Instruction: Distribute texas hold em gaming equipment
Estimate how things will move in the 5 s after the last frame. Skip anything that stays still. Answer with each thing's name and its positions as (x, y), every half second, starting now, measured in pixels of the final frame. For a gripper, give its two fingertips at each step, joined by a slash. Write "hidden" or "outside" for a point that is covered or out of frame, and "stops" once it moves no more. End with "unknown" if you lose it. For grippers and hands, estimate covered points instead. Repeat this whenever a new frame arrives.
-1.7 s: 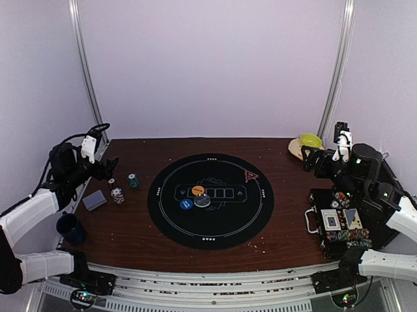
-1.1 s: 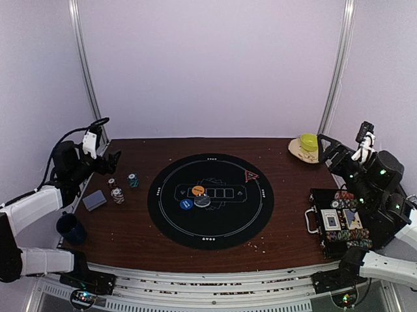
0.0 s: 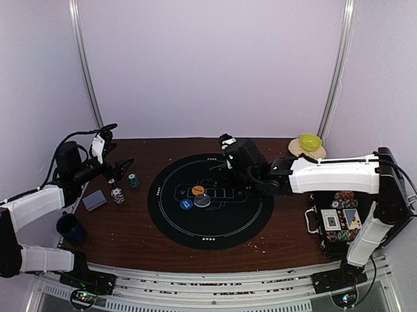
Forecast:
clear round dealer button: (202, 201) (202, 201) (202, 201) (202, 201) (202, 200) (201, 200) (201, 199) (172, 173) (167, 181) (164, 191) (181, 209)
left gripper: (134, 159)/(119, 179) (172, 180)/(159, 195) (199, 196)/(187, 205) (207, 200)/(196, 209) (206, 199)/(196, 209) (206, 198)/(196, 207) (205, 198)/(195, 206) (178, 170)/(168, 179) (172, 179)/(163, 187) (170, 188)/(160, 198) (186, 206)/(176, 217)
right gripper: (210, 170)/(214, 186) (235, 179)/(238, 195) (255, 178)/(258, 196) (263, 174)/(266, 194) (264, 173)/(266, 193) (265, 172)/(267, 192) (266, 171)/(268, 191) (266, 171)/(268, 191) (265, 172)/(267, 193) stops

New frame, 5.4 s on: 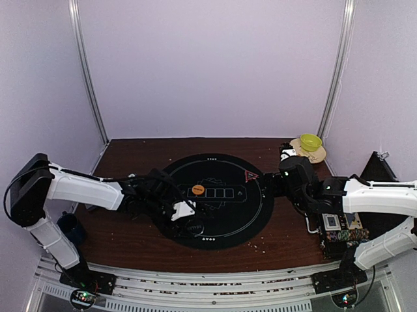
clear round dealer button: (194, 228) (205, 242) stops
red and black triangular marker: (251, 175) (251, 175) (251, 175) (251, 175) (251, 175) hidden (246, 172) (235, 166) (226, 163) (222, 162) (222, 162)
left gripper: (199, 222)/(188, 235) (213, 237)/(197, 249) (213, 228)/(190, 242) (184, 188)/(169, 201) (179, 188)/(166, 200) (176, 189)/(163, 201) (176, 189)/(163, 200) (177, 190)/(164, 202) (179, 195)/(166, 207) (183, 200)/(170, 212) (187, 201)/(175, 213)
right gripper: (262, 174)/(265, 196) (261, 175)/(263, 196) (258, 177)/(262, 197) (254, 181)/(258, 199) (248, 179)/(257, 198) (243, 174)/(249, 187) (243, 171)/(250, 183) (233, 165)/(239, 176) (223, 160)/(228, 171) (215, 159)/(220, 173) (221, 174)/(226, 192)

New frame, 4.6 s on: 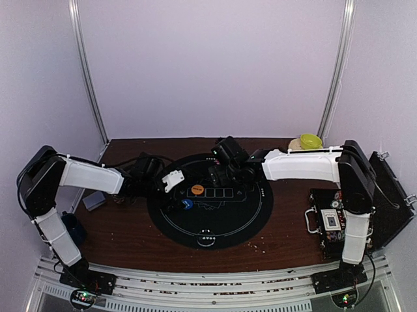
left gripper: (185, 201)/(172, 213) (188, 201)/(176, 213) (190, 201)/(179, 213) (190, 201)/(179, 211) (189, 201)/(179, 209) (176, 191)/(166, 200) (175, 192)/(164, 201) (185, 198)/(173, 209) (188, 197)/(177, 208) (188, 197)/(178, 206) (189, 195)/(180, 204)
right gripper: (210, 169)/(216, 186) (225, 176)/(230, 194) (236, 178)/(241, 197) (238, 176)/(243, 195) stops

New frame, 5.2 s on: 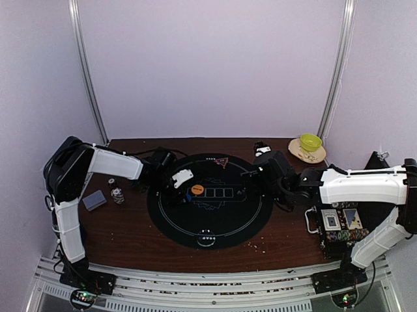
blue small blind button: (185, 198) (184, 197) (172, 187) (162, 184) (161, 187) (160, 189) stops
left gripper: (189, 195)/(180, 203) (188, 194)/(179, 203) (175, 184)/(167, 193) (166, 181)/(158, 190) (165, 184)/(156, 193) (164, 185)/(154, 194) (163, 182)/(150, 192) (162, 180)/(147, 191) stops
right gripper: (240, 174)/(245, 193) (240, 174)/(245, 193) (240, 174)/(245, 193) (240, 174)/(245, 193) (240, 174)/(245, 194) (228, 176)/(233, 195) (195, 178)/(200, 195) (178, 180)/(183, 196) (180, 183)/(185, 197) (182, 186)/(187, 198) (184, 187)/(190, 199)

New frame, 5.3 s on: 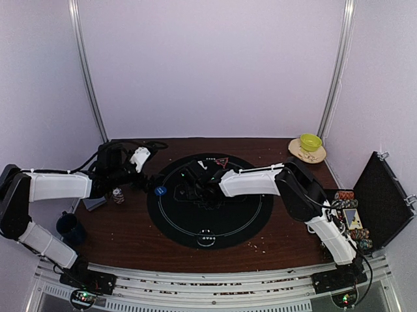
right gripper: (186, 187)/(192, 199) (186, 187)/(192, 200) (186, 188)/(192, 201) (185, 188)/(190, 200) (183, 188)/(188, 200) (185, 188)/(191, 199) (196, 186)/(201, 199) (203, 185)/(209, 196) (208, 184)/(213, 193) stops

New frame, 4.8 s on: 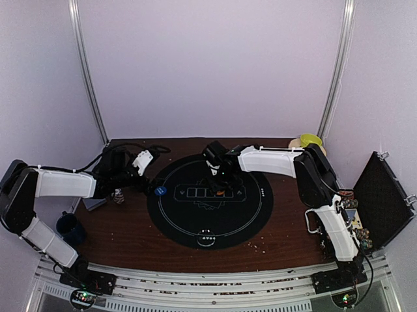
orange big blind button: (220, 190) (220, 190) (248, 185) (269, 182) (273, 182) (272, 182) (271, 182) hidden hidden hidden hidden
right gripper: (209, 183)/(214, 193) (210, 184)/(215, 194) (224, 183)/(229, 193) (238, 180)/(243, 190) (251, 173)/(254, 185) (261, 167)/(263, 180) (262, 169)/(264, 181) (260, 171)/(263, 183) (256, 174)/(260, 185) (254, 171)/(257, 183) (251, 169)/(255, 180)

